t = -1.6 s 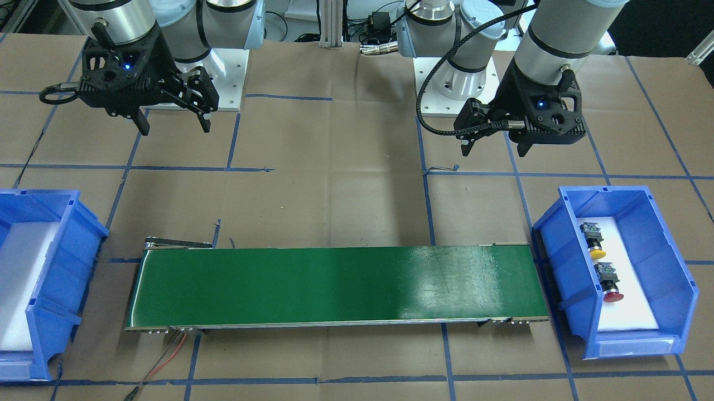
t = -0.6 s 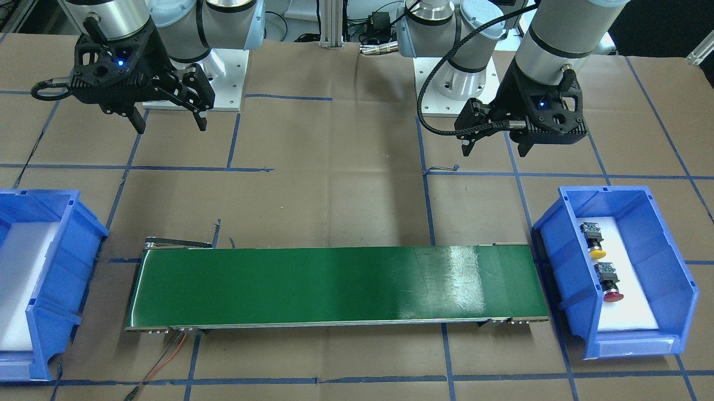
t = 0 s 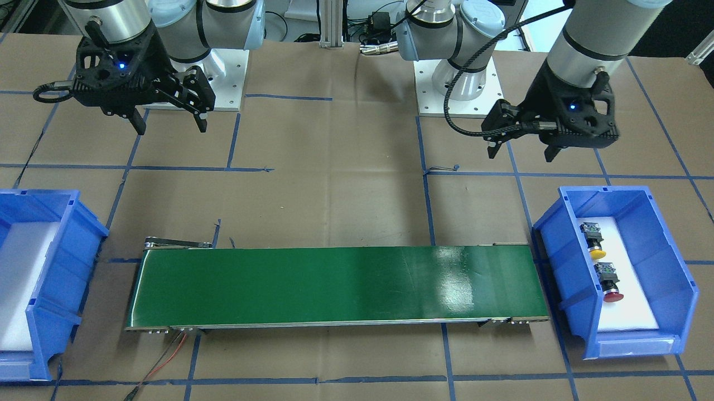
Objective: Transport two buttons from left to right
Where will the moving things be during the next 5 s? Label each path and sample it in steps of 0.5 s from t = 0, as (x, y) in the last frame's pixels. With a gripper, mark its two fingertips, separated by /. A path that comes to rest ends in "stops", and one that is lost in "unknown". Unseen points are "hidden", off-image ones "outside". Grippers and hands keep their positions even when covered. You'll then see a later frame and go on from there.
yellow push button: (594, 239) (594, 239) (594, 239) (594, 239) (594, 239) (594, 239) (594, 239) (603, 238) (626, 233) (624, 247) (622, 261)
robot's left gripper: (545, 159)/(493, 156) (637, 160)/(588, 158) (674, 169)/(629, 169) (667, 202)/(624, 202) (636, 225)/(597, 224) (615, 236)/(579, 235) (610, 240)/(576, 240) (603, 243)/(585, 243) (629, 239)/(612, 239) (659, 231)/(641, 231) (631, 261)/(611, 261)

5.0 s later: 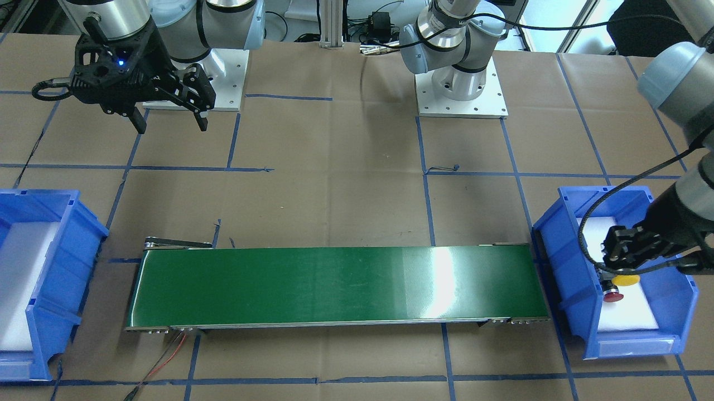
yellow push button: (621, 262) (567, 268) (513, 274) (501, 277) (494, 278) (484, 279) (473, 279) (462, 280) (451, 280) (440, 280) (429, 280)
robot's left gripper: (628, 263)/(608, 263) (551, 275)/(532, 275) (523, 276)/(505, 277) (512, 279)/(495, 281) (532, 279)/(493, 284) (550, 265)/(506, 270) (599, 254)/(550, 254) (666, 248)/(619, 245) (664, 268)/(621, 265) (646, 281)/(604, 280) (631, 285)/(591, 284)

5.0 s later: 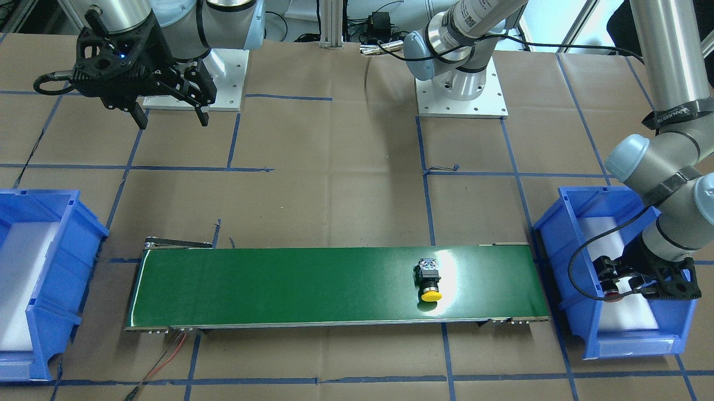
yellow push button: (428, 280) (419, 280) (409, 281) (398, 281) (387, 281) (376, 281) (364, 282) (353, 282) (342, 282) (330, 282) (318, 282)
red push button: (608, 282) (614, 281) (618, 279) (618, 272) (617, 265) (586, 263) (541, 265) (522, 265) (519, 272) (516, 278) (506, 279)
robot's left gripper: (631, 285)/(591, 284) (626, 287)/(595, 286) (631, 286)/(616, 286) (662, 262)/(646, 262) (661, 259)/(644, 258) (590, 270)/(573, 270) (545, 269)/(529, 270) (529, 270)/(513, 271) (528, 281)/(513, 280) (533, 283)/(510, 282) (552, 276)/(507, 275)

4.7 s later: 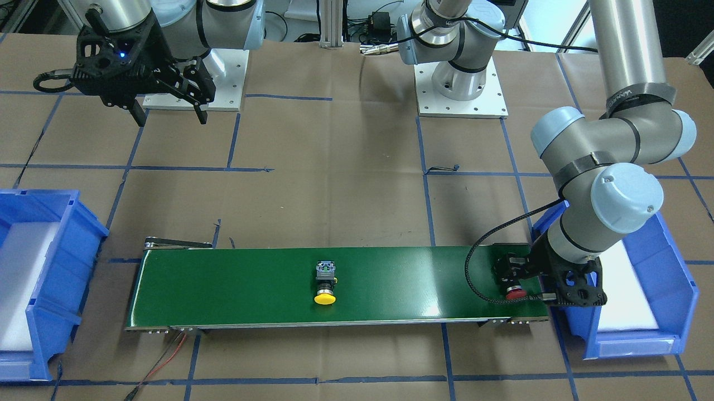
yellow push button: (325, 282) (313, 282) (301, 283) (290, 283) (278, 283) (267, 283) (256, 283) (246, 284) (235, 284) (224, 284) (214, 285)
red push button: (512, 278) (500, 279) (488, 279) (476, 280) (465, 280) (455, 280) (445, 280) (435, 280) (426, 281) (416, 281) (406, 281)
robot's left gripper: (542, 283)/(506, 282) (554, 259)/(507, 259) (541, 205)/(494, 206) (522, 173)/(472, 173) stops
robot's right gripper: (203, 121)/(147, 123) (203, 120)/(146, 122) (202, 119)/(146, 122) (202, 118)/(146, 121) (202, 120)/(146, 122) (202, 121)/(146, 124) (203, 127)/(147, 130) (203, 197)/(148, 200) (206, 256)/(152, 260) (221, 273)/(172, 277) (227, 274)/(180, 277)

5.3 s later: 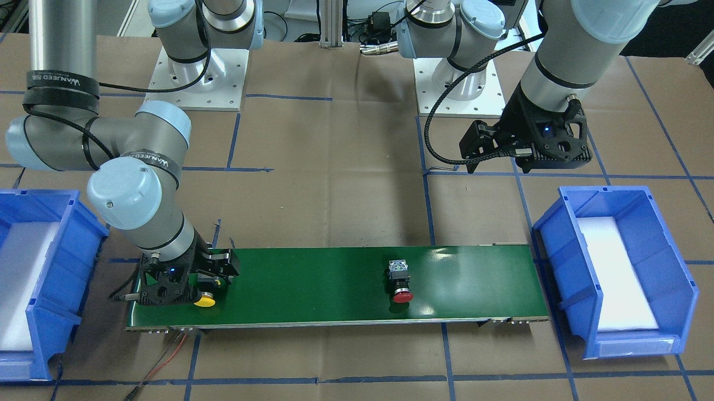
yellow push button: (207, 285) (189, 282) (112, 261) (6, 232) (6, 238) (7, 243) (22, 246) (38, 248) stops
red push button: (399, 281) (389, 281) (379, 282) (369, 282) (360, 282) (351, 282) (342, 282) (332, 282) (323, 282) (313, 283) (303, 283)
robot's right gripper: (230, 278)/(187, 282) (215, 282)/(194, 284) (145, 255)/(123, 255) (24, 227)/outside (18, 236)/outside (23, 241)/(1, 244) (44, 246)/(24, 249) (58, 247)/(30, 250) (35, 246)/outside outside (74, 235)/(12, 233)

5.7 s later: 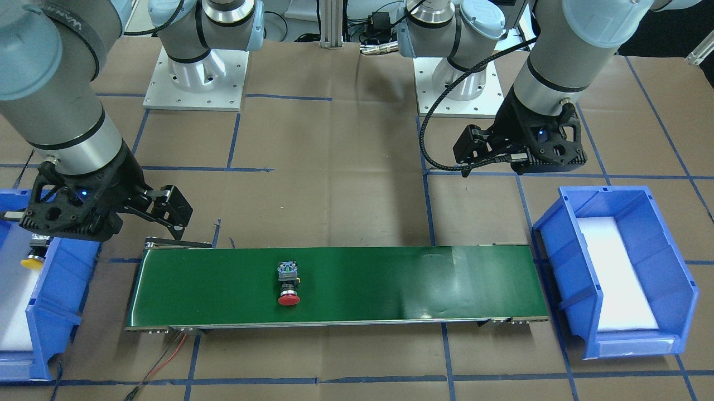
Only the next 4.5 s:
red push button: (289, 283) (278, 283) (267, 284) (255, 284) (243, 284) (232, 285) (221, 285) (201, 283) (167, 276) (137, 271)
robot's right gripper: (178, 234)/(121, 228) (189, 247)/(135, 242) (196, 259)/(145, 254) (199, 265)/(150, 260) (226, 272)/(181, 270) (232, 270)/(189, 269) (233, 274)/(191, 272) (229, 279)/(189, 277) (201, 278)/(181, 277) (141, 261)/(117, 261)

